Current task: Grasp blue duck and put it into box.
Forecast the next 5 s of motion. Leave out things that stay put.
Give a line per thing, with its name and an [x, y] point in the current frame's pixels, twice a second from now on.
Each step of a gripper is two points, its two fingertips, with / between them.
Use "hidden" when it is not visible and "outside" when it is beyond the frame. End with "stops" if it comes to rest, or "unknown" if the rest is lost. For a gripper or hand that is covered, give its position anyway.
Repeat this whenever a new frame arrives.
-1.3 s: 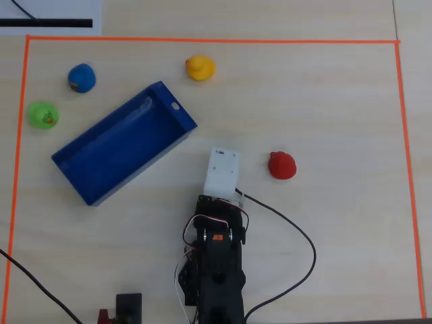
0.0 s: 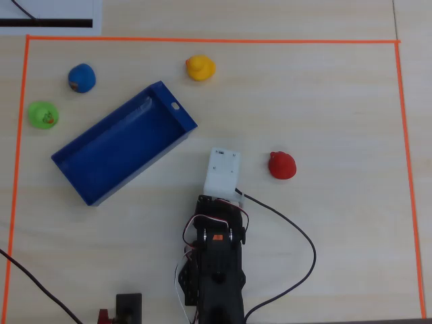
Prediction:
blue rubber duck: [82, 78] [82, 78] [82, 78] [82, 78] [82, 78] [82, 78] [82, 78] [82, 79] [83, 79] [89, 85] [97, 94]
gripper: [216, 200]/[214, 200] [212, 200]/[210, 200] [219, 198]/[218, 198] [178, 123]/[149, 115] [103, 97]/[71, 93] [91, 81]/[61, 76] [88, 76]/[59, 71] [90, 80]/[63, 75] [90, 80]/[72, 76] [95, 78]/[91, 77] [96, 90]/[91, 89]

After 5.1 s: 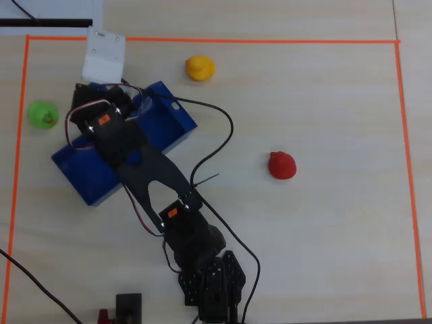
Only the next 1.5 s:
blue rubber duck: [99, 95] [112, 115] [125, 134] [138, 153]
gripper: [99, 101]/[94, 99] [143, 150]/[133, 147] [193, 133]/[189, 131] [213, 164]/[213, 164]

